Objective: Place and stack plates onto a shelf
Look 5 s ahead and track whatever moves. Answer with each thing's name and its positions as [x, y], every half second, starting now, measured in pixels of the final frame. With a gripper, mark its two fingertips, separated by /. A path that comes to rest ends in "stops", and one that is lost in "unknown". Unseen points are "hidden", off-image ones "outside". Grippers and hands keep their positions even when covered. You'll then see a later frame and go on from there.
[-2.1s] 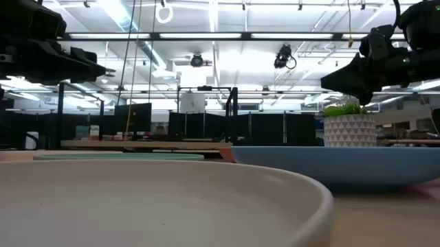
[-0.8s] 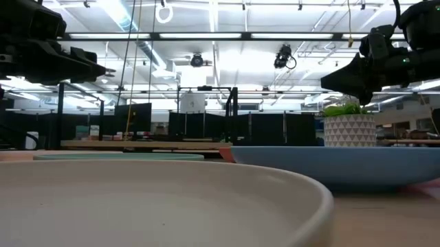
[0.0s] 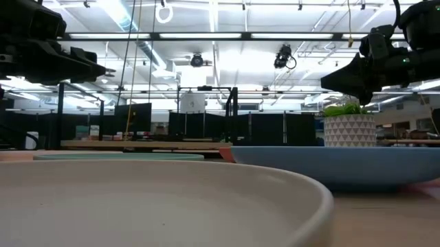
green plate: [119, 161] [119, 161] [119, 161] [119, 161] [119, 161] [119, 161] [118, 161] [123, 160] [148, 149] [151, 115] [173, 123]
robot's left gripper: [103, 72]/[91, 71] [108, 30]/[97, 23] [107, 13]/[97, 4] outside [108, 1]/outside [109, 5]/outside outside outside stops
robot's right gripper: [320, 82]/[320, 86] [319, 63]/[319, 68] [301, 87]/[300, 90] [310, 121]/[301, 121] [260, 111]/[250, 110] [215, 129]/[200, 126] [212, 162]/[190, 156] [205, 165]/[199, 163] [212, 154]/[210, 153] [191, 117]/[189, 116] [200, 126]/[200, 126]

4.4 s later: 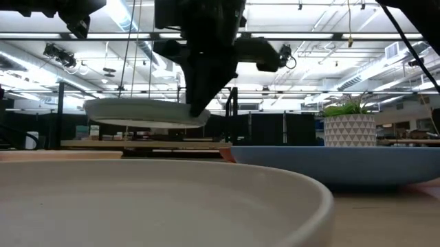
green plate: [147, 113] [169, 122] [190, 130] [196, 137] [196, 137] [196, 137] [196, 137] [196, 137] [193, 137] [188, 137] [188, 137]
red plate: [275, 154] [275, 154] [275, 154] [275, 154] [275, 154] [275, 154] [275, 154] [277, 154] [265, 150] [241, 146] [236, 154]
wooden shelf with black frame: [148, 134] [148, 134] [148, 134] [148, 134] [148, 134] [148, 134] [148, 134] [148, 134] [144, 134] [139, 134] [139, 134]
robot's left gripper: [106, 2]/outside [106, 2]/outside [106, 2]/outside [106, 2]/outside [106, 2]/outside outside outside [108, 6]/outside [108, 6]/outside [108, 8]/outside [112, 40]/[105, 31]
robot's right gripper: [196, 115]/[194, 115] [198, 125]/[197, 125] [206, 129]/[205, 129] [208, 130]/[206, 129] [213, 100]/[211, 101] [211, 115]/[209, 117] [230, 139]/[229, 137] [254, 159]/[254, 156] [258, 154]/[257, 154] [244, 124]/[244, 124] [254, 128]/[252, 129]

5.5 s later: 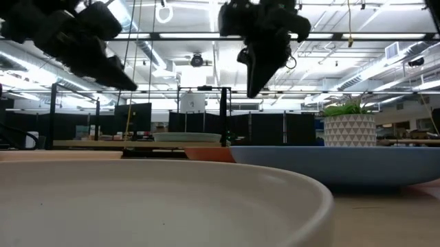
red plate: [236, 154] [236, 154] [234, 153] [233, 152] [217, 148] [155, 112] [120, 105] [106, 126] [104, 132] stops
light peach plate: [58, 156] [58, 156] [58, 156] [58, 156] [58, 156] [58, 156] [58, 156] [58, 156] [58, 156] [67, 154] [79, 152]
robot's left gripper: [138, 89]/[133, 85] [172, 109]/[167, 108] [199, 136]/[193, 139] [199, 157]/[191, 162] [188, 149]/[188, 150] [136, 97]/[136, 97] [117, 100]/[117, 100] [113, 126]/[113, 126] [119, 117]/[121, 119] [114, 126]/[118, 123] [92, 154]/[95, 155]
robot's right gripper: [252, 95]/[251, 96] [224, 58]/[223, 59] [236, 79]/[235, 79] [264, 77]/[262, 77] [265, 75]/[263, 75] stops

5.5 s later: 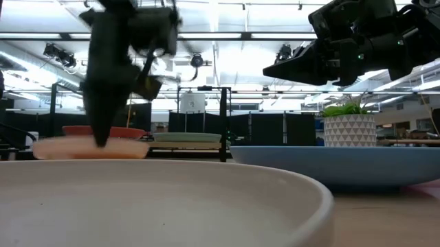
light peach plate: [90, 149] [161, 101] [186, 117] [189, 129] [190, 131] stops
robot's left gripper: [102, 145]/[102, 145] [167, 77]/[167, 77] [182, 114]/[182, 114] [185, 129]/[184, 130] [201, 121]/[201, 122] [209, 125]/[211, 127] [193, 105]/[193, 103] [63, 129]/[52, 121] [10, 151]/outside outside [56, 122]/[56, 122]
robot's right gripper: [264, 73]/[263, 72] [264, 74]/[263, 74] [264, 74]/[263, 74] [265, 76]/[263, 76] [265, 76]/[263, 76] [265, 76]/[264, 76] [267, 86]/[265, 85] [265, 83]/[264, 82] [262, 78]/[261, 78] stops

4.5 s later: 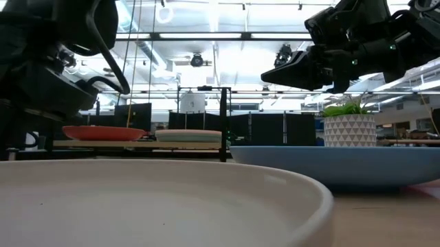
dark salmon plate: hidden [38, 119] [111, 112] [169, 107] [182, 120] [188, 128] stops
robot's left gripper: outside [56, 122]/[56, 122] [132, 110]/[132, 110] [144, 106]/[144, 106] [161, 122]/[161, 122] [168, 118]/[173, 116] [182, 117]/[185, 116] [171, 108]/[170, 105] [195, 95]/[187, 90] [178, 129]/[166, 129] [180, 128]/[168, 128]
robot's right gripper: [262, 78]/[261, 78] [262, 77]/[261, 76] [263, 77]/[262, 77] [264, 77]/[262, 77] [264, 77]/[262, 77] [264, 77]/[262, 77] [264, 78]/[262, 78] [265, 87]/[264, 87] [270, 97]/[269, 97] stops

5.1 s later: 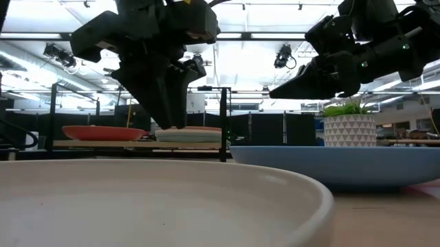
blue plate: [347, 166] [341, 163] [336, 161] [290, 144] [157, 98] [129, 92] [116, 117] [112, 124] [108, 128] stops
robot's left gripper: [181, 128]/[169, 128] [225, 129]/[207, 135] [246, 144]/[226, 155] [217, 151]/[217, 151] [129, 87]/[129, 87] [122, 91]/[122, 91] [116, 116]/[116, 116] [112, 121]/[112, 122] [134, 112]/[135, 115] [128, 123]/[129, 126] [150, 116]/[149, 114]

